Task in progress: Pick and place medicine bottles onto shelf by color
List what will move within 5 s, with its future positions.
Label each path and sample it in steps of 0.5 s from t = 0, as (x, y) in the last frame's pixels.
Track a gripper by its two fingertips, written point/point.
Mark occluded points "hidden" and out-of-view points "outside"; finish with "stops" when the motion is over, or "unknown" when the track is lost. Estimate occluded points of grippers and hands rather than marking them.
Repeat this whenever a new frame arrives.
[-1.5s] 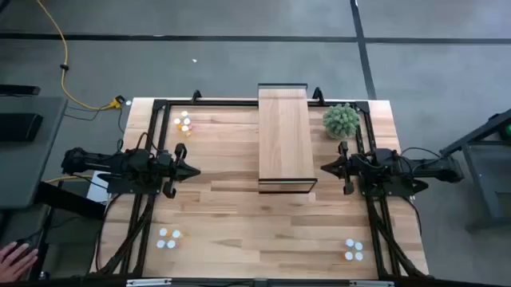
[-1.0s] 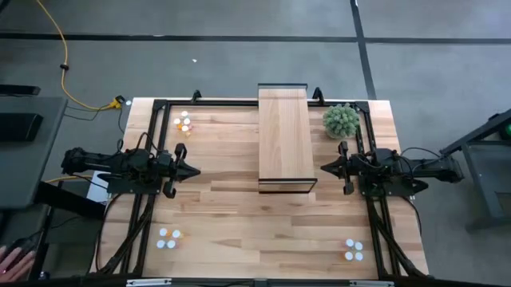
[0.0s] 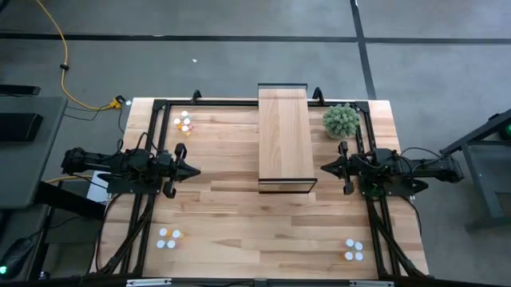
robot's left gripper: (200, 174)/(200, 174) (200, 174)/(200, 174) (200, 174)/(200, 174) (200, 174)/(200, 174) (200, 174)/(200, 174) (196, 169)/(196, 169) (194, 135)/(195, 139) (196, 122)/(206, 130) (181, 125)/(193, 129) stops

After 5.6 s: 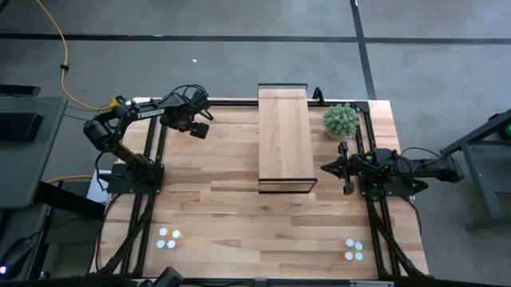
yellow medicine bottle with white cap: (186, 131) (186, 131) hidden (192, 133) (192, 134) hidden hidden hidden (252, 111) (265, 118) (272, 125)
robot's left gripper: (181, 129)/(191, 133) (187, 133)/(196, 137) (196, 135)/(202, 143) (195, 132)/(197, 141) (195, 132)/(196, 141) (195, 135)/(196, 139) (200, 133)/(201, 136) (228, 119)/(230, 122) (250, 109)/(251, 112) (268, 116)/(268, 120) (273, 122)/(273, 127)
robot's right gripper: (320, 168)/(320, 168) (320, 168)/(320, 168) (320, 168)/(320, 168) (320, 168)/(320, 168) (320, 168)/(320, 168) (320, 168)/(320, 168) (320, 168)/(320, 168) (320, 168)/(320, 168) (328, 158)/(328, 158) (337, 132)/(337, 132) (292, 143)/(293, 136)

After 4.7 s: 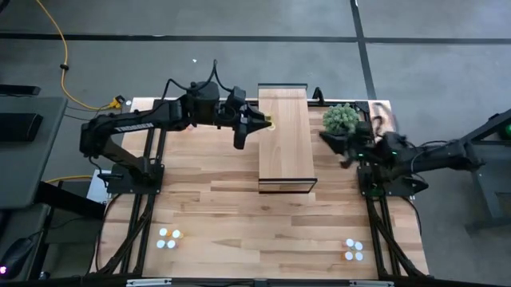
yellow medicine bottle with white cap: (270, 123) (273, 127) (275, 129) (275, 129) (276, 129) (276, 128) (277, 129) (277, 129) (284, 137) (279, 144) (277, 146)
robot's left gripper: (271, 119)/(271, 123) (274, 123)/(274, 128) (278, 128)/(278, 133) (278, 128)/(278, 133) (278, 126)/(279, 130) (278, 125)/(279, 130) (278, 125)/(279, 130) (276, 121)/(276, 130) (259, 118)/(259, 130) (262, 132)/(262, 145) (270, 141)/(270, 154)
robot's right gripper: (316, 135)/(316, 134) (282, 145)/(284, 134) (271, 137)/(274, 126) (272, 139)/(273, 128) (272, 139)/(273, 129) (272, 138)/(273, 130) (272, 137)/(272, 131) (272, 137)/(273, 131) (280, 143)/(280, 137) (279, 152)/(279, 146) (276, 153)/(276, 147)

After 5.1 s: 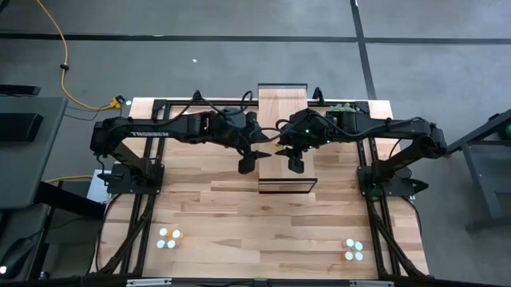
yellow medicine bottle with white cap: (277, 146) (276, 147) (275, 147) (273, 149) (271, 148) (270, 146) stops

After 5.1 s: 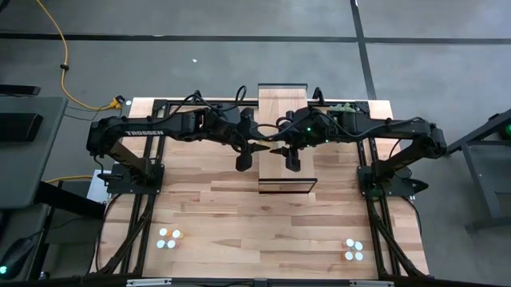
yellow medicine bottle with white cap: (267, 144) (264, 141) (259, 124) (259, 119) (259, 115) stops
robot's left gripper: (270, 143)/(270, 148) (266, 137)/(267, 142) (262, 122)/(262, 127) (270, 122)/(270, 127) (264, 124)/(263, 127) (257, 104)/(256, 106) (257, 104)/(255, 105) (258, 109)/(256, 110) stops
robot's right gripper: (270, 151)/(271, 141) (282, 137)/(284, 125) (302, 142)/(305, 132) (297, 145)/(298, 137) (285, 139)/(285, 128) (273, 125)/(275, 112) (266, 118)/(267, 104) (261, 116)/(262, 102) (262, 119)/(262, 107) stops

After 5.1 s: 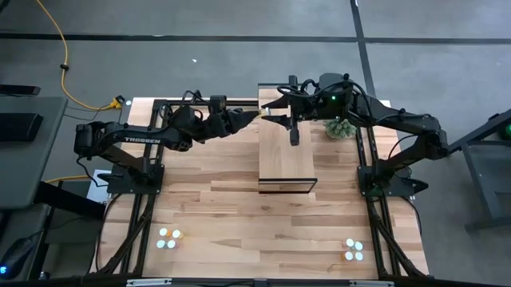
yellow medicine bottle with white cap: (259, 114) (272, 116) hidden hidden hidden hidden hidden hidden hidden hidden (303, 92)
robot's left gripper: (260, 111)/(259, 111) (256, 98)/(251, 100) (224, 62)/(215, 72) (227, 82)/(215, 92) (229, 83)/(217, 93) (229, 83)/(217, 93) (229, 85)/(216, 96) (229, 86)/(216, 96) (230, 86)/(217, 95) (243, 104)/(233, 112) (248, 132)/(248, 141)
robot's right gripper: (262, 117)/(262, 110) (276, 118)/(276, 110) (297, 92)/(301, 87) (298, 95)/(302, 91) (300, 93)/(304, 90) (299, 94)/(303, 91) (299, 93)/(305, 90) (298, 93)/(306, 89) (305, 91)/(313, 86) (312, 128)/(318, 123) (323, 136)/(321, 128)

